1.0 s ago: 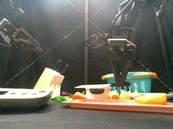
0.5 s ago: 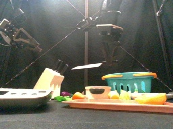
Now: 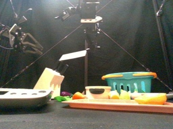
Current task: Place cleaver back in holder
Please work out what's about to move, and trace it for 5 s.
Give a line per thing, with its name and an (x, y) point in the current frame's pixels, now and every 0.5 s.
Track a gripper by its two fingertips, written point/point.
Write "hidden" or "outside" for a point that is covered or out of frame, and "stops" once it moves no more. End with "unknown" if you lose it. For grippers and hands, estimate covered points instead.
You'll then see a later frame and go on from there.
cleaver with black handle: (77, 54) (70, 55) (68, 55) (64, 51) (64, 55) (65, 58) (66, 61) (66, 62) (66, 62) (67, 63) (67, 63)
left gripper: (43, 48)/(42, 54) (40, 56)/(37, 62) (38, 59)/(35, 65) (37, 62)/(33, 68) (37, 62)/(33, 68) (37, 62)/(33, 68) (37, 62)/(33, 68) (37, 62)/(33, 68) (37, 62)/(33, 68) (37, 62)/(33, 68) (37, 64)/(33, 71)
right gripper: (92, 50)/(94, 48) (84, 49)/(86, 47) (80, 48)/(82, 46) (76, 44)/(77, 43) (76, 47)/(77, 46) (77, 50)/(79, 48) (79, 52)/(80, 51) (78, 53)/(80, 52) (79, 53)/(80, 52) (80, 55)/(81, 53) (80, 55)/(81, 54)

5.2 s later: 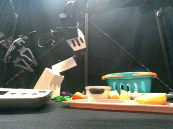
cleaver with black handle: (67, 63) (66, 64) (65, 64) (65, 64) (65, 64) (64, 64) (63, 65) (63, 65) (63, 65) (61, 65) (60, 66)
left gripper: (37, 65)/(33, 71) (38, 66)/(34, 73) (40, 69)/(35, 75) (42, 74)/(37, 79) (44, 72)/(39, 78) (45, 71)/(39, 77) (46, 71)/(40, 76) (47, 71)/(41, 75) (49, 71)/(43, 76) stops
right gripper: (80, 55)/(81, 54) (78, 57)/(80, 55) (78, 57)/(79, 56) (78, 57)/(79, 56) (78, 58)/(79, 56) (77, 57)/(78, 56) (75, 57)/(77, 55) (74, 56)/(76, 54) (73, 55)/(74, 54) (69, 55)/(71, 53) (67, 55)/(68, 54)

